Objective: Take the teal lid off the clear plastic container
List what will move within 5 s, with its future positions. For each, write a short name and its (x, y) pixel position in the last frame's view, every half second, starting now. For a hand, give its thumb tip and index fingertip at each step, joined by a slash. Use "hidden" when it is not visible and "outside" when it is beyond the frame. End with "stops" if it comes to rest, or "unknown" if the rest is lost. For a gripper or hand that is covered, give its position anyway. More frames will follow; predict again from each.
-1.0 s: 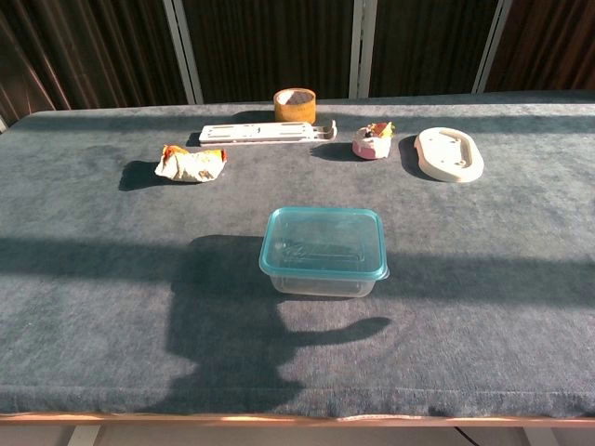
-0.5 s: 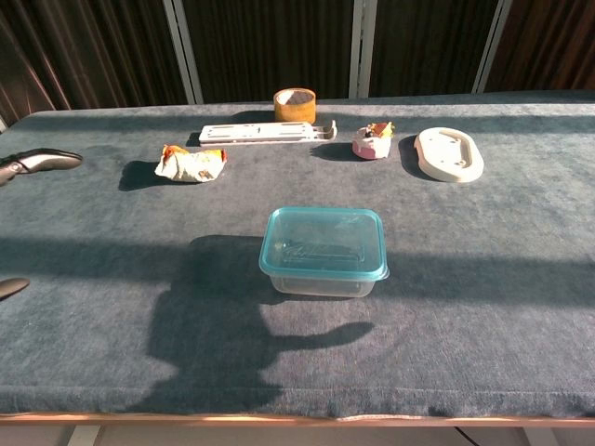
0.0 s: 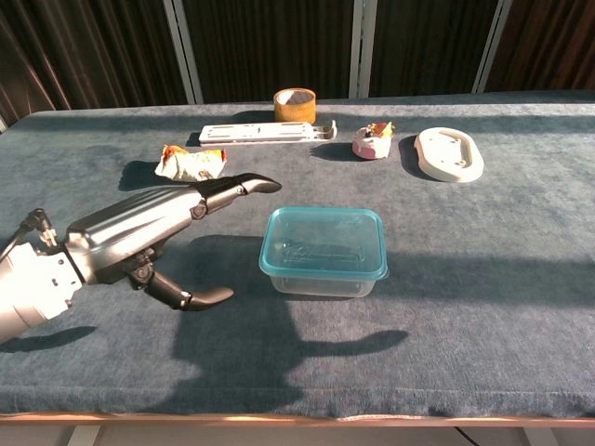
teal plastic lid: (324, 242) (324, 242) (326, 242) (345, 259) (360, 269) (360, 269) (359, 268) (361, 266) (373, 260) (376, 260) (386, 203)
clear plastic container: (324, 255) (324, 255) (325, 255) (343, 272) (358, 283) (359, 283) (358, 282) (360, 281) (370, 283) (375, 288) (379, 280)
left robot hand: (232, 292)/(281, 187) (287, 295)/(332, 207) (290, 289)/(330, 207) (306, 304)/(346, 216) (320, 315)/(360, 223) (321, 316)/(361, 224) (320, 316)/(359, 223) (319, 318)/(359, 227) (318, 324)/(364, 235) (318, 319)/(366, 226) (311, 266)/(352, 166)
right robot hand: outside outside outside outside (498, 300)/(444, 235) (423, 317)/(395, 291) (417, 315)/(389, 288) (417, 304)/(390, 276) (417, 283)/(390, 254) (413, 279)/(408, 260) (409, 218)/(428, 209)

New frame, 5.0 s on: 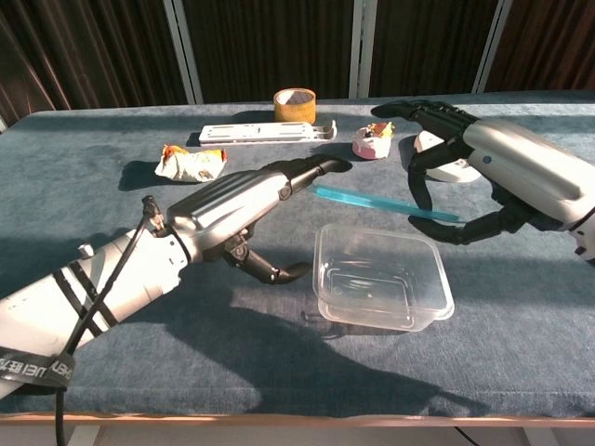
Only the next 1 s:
teal plastic lid: (386, 203) (474, 174) (493, 246)
left robot hand: (311, 266)/(352, 166) (172, 219)/(205, 121) (15, 269)/(48, 170)
right robot hand: (409, 218)/(428, 209) (491, 185)/(507, 176) (539, 275)/(481, 175)

